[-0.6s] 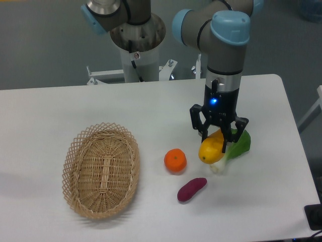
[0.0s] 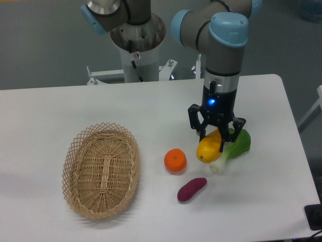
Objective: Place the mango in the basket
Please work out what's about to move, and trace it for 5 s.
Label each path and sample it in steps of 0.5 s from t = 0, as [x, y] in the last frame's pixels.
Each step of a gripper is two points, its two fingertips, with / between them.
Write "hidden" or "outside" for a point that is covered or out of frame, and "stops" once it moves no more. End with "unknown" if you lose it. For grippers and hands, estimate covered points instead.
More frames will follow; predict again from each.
yellow mango: [210, 146] [188, 149] [167, 153] [142, 158] [117, 163] [98, 167] [97, 171] stops
gripper: [220, 150]/[204, 144] [208, 147]/[192, 142] [177, 155]/[161, 151] [134, 169]/[120, 163] [112, 171]/[98, 165] [103, 172]/[90, 166] [112, 174]/[88, 163] [124, 176]/[99, 167] [182, 165]/[154, 155] [225, 136]/[198, 122] [238, 125]/[210, 109]

